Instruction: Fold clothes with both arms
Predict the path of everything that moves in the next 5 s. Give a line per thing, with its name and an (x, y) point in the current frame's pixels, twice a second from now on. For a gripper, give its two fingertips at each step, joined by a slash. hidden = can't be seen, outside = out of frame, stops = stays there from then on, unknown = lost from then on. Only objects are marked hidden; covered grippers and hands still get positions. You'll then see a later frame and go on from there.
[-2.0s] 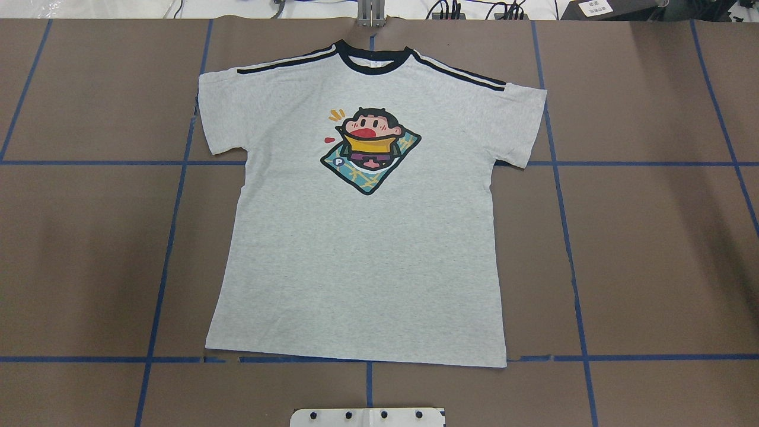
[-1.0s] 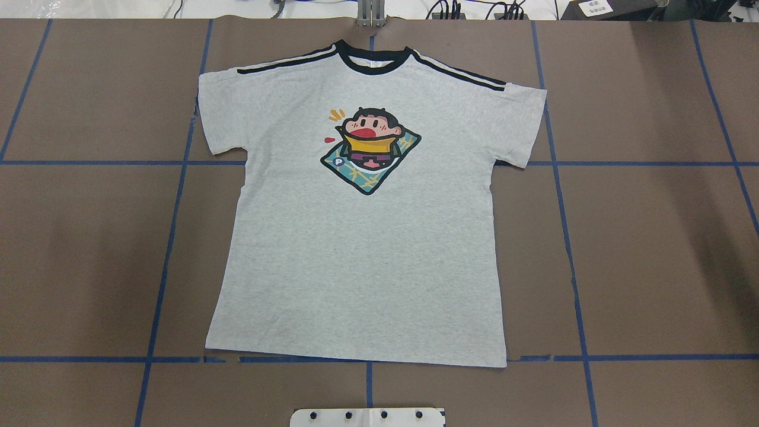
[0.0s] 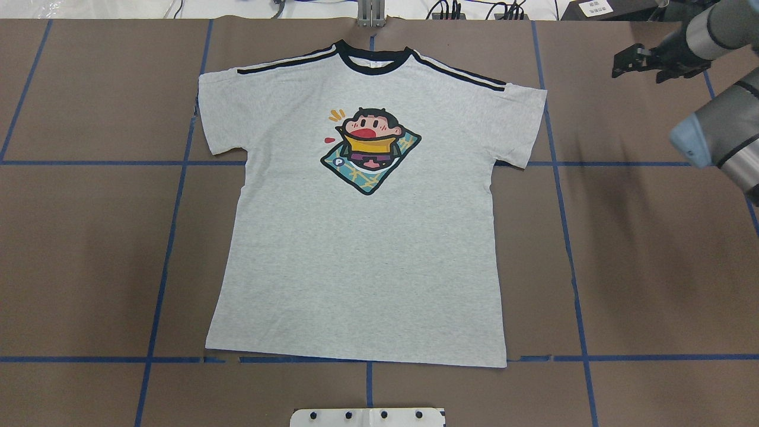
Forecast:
robot's left gripper: outside outside outside outside outside outside outside outside outside (8, 75)/(44, 84) (113, 94)/(145, 97)
robot's right gripper: (615, 75)/(656, 80) (548, 73)/(585, 82) (525, 84)/(560, 93) (526, 87)/(550, 93) (536, 89)/(536, 89) (498, 80)/(498, 80) (457, 72)/(458, 72) (445, 72)/(446, 72) (440, 73)/(450, 76) (435, 62)/(472, 75) (483, 75)/(523, 91)

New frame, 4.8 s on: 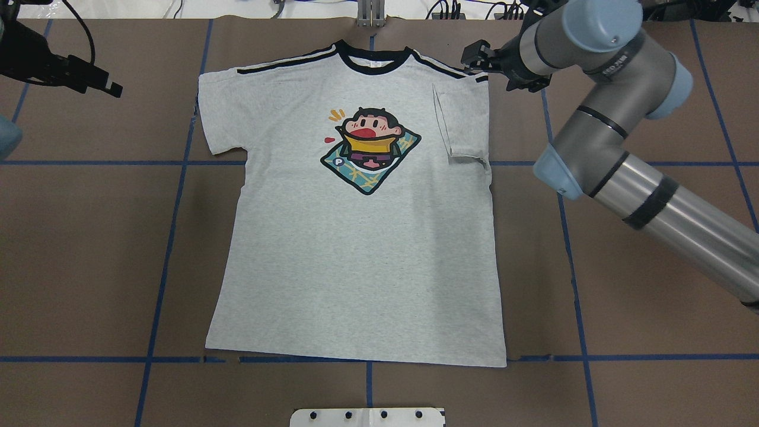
robot's left gripper: (89, 91)/(121, 95) (145, 86)/(179, 86) (182, 86)/(216, 83) (195, 86)/(221, 84) (201, 87)/(219, 85) (220, 78)/(221, 78) (278, 89)/(279, 89) (297, 94)/(299, 94) (291, 77)/(293, 76) (282, 75)/(302, 71) (278, 96)/(306, 90)
robot's right gripper: (468, 70)/(507, 86) (508, 84)/(548, 102) (517, 88)/(557, 106) (521, 89)/(561, 107) (521, 89)/(561, 106) (520, 88)/(560, 106) (519, 90)/(559, 107) (517, 92)/(557, 108) (513, 92)/(553, 108) (504, 91)/(545, 108) (479, 143)/(522, 161)

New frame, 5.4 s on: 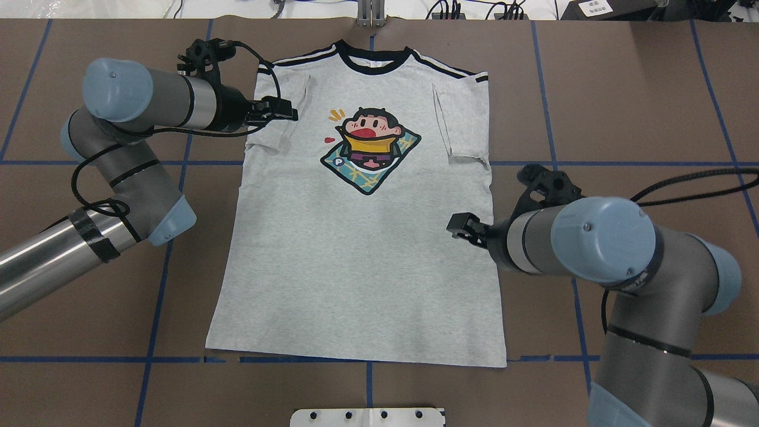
robot's left gripper: (267, 122)/(296, 116) (242, 143)/(271, 135) (238, 148)/(267, 138) (238, 148)/(267, 138) (238, 147)/(267, 138) (238, 147)/(267, 138) (241, 146)/(270, 136) (232, 171)/(264, 157) (173, 267)/(212, 252) (191, 330)/(230, 312) (210, 333)/(246, 317)
robot's right gripper: (456, 237)/(500, 260) (450, 313)/(492, 341) (462, 330)/(500, 360) (481, 335)/(518, 364) (482, 341)/(516, 367) (489, 349)/(506, 363) (495, 363)/(496, 364) (496, 354)/(497, 355) (512, 357)/(513, 357) (515, 361)/(516, 362) (516, 362)/(517, 363)

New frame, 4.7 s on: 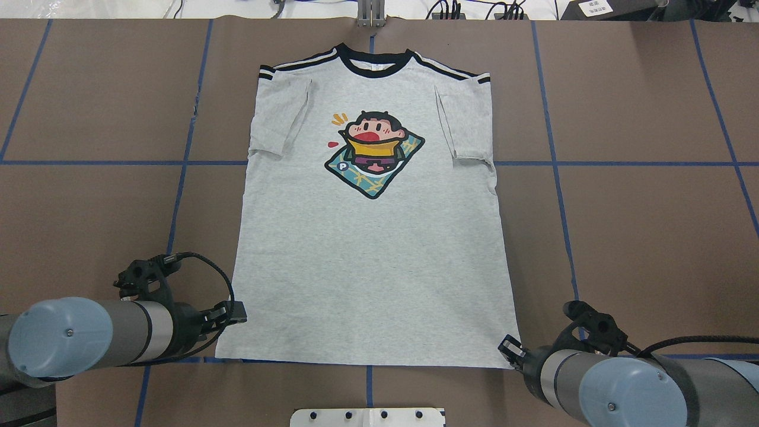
grey cartoon T-shirt: (372, 217) (372, 217) (372, 217) (372, 218) (372, 226) (372, 234) (372, 241) (372, 213) (376, 170) (373, 157) (374, 154)
robot's left gripper: (205, 333)/(243, 316) (209, 335)/(244, 319) (207, 346)/(240, 331) (212, 357)/(239, 346) (219, 359)/(233, 354) (229, 360)/(230, 359) (234, 397)/(234, 396) (244, 298)/(245, 298) (250, 161)/(251, 161) (243, 113)/(244, 112) (251, 108)/(254, 108)
robot's right gripper: (515, 362)/(516, 362) (516, 362)/(517, 363) (515, 364)/(516, 364) (514, 364)/(515, 365) (514, 364)/(515, 365) (512, 365)/(513, 366) (510, 379)/(511, 379) (515, 298)/(516, 299) (511, 171)/(512, 171) (501, 109)/(502, 109) (490, 98)/(491, 99)

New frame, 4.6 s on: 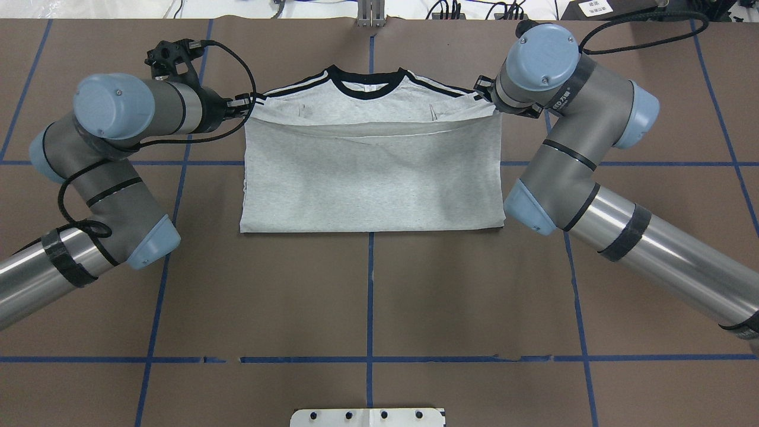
grey cartoon T-shirt: (372, 155) (374, 153) (377, 151) (377, 151) (377, 151) (377, 151) (376, 151) (378, 156) (399, 210) (412, 254) (415, 279)
robot's left gripper: (244, 112)/(245, 111) (252, 108)/(255, 107) (246, 98)/(251, 96) (243, 96)/(254, 93) (245, 94)/(257, 91) (247, 91)/(259, 88) (247, 90)/(260, 86) (249, 89)/(262, 85) (259, 116)/(275, 111) (254, 159)/(280, 147) (247, 209)/(279, 192)
robot's right gripper: (499, 107)/(500, 107) (490, 98)/(491, 98) (489, 75)/(498, 79) (481, 86)/(516, 105) (484, 151)/(517, 175) (488, 176)/(519, 200) (493, 193)/(503, 201) (501, 207)/(502, 208) (501, 294)/(503, 295) (473, 405)/(476, 407) (474, 328)/(502, 356)

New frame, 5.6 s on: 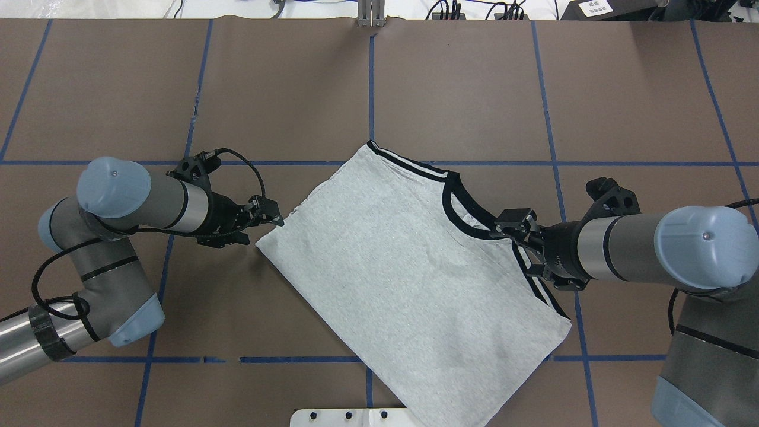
grey cartoon T-shirt: (415, 285) (415, 285) (405, 270) (393, 254) (381, 237) (373, 214) stops
robot's left gripper: (251, 239)/(283, 222) (256, 247)/(285, 232) (266, 244)/(272, 241) (257, 215)/(258, 214) (285, 121)/(286, 121) (314, 77)/(316, 76) (310, 77)/(337, 65) (306, 81)/(335, 67) (300, 85)/(329, 71) (296, 87)/(325, 74) (295, 88)/(324, 75)
robot's right gripper: (494, 233)/(527, 269) (498, 218)/(530, 254) (498, 214)/(530, 250) (492, 201)/(523, 236) (467, 197)/(498, 231) (450, 209)/(481, 242) (433, 267)/(466, 298) (428, 316)/(461, 349) (425, 308)/(455, 340) (426, 304)/(453, 333) (431, 311)/(443, 325)

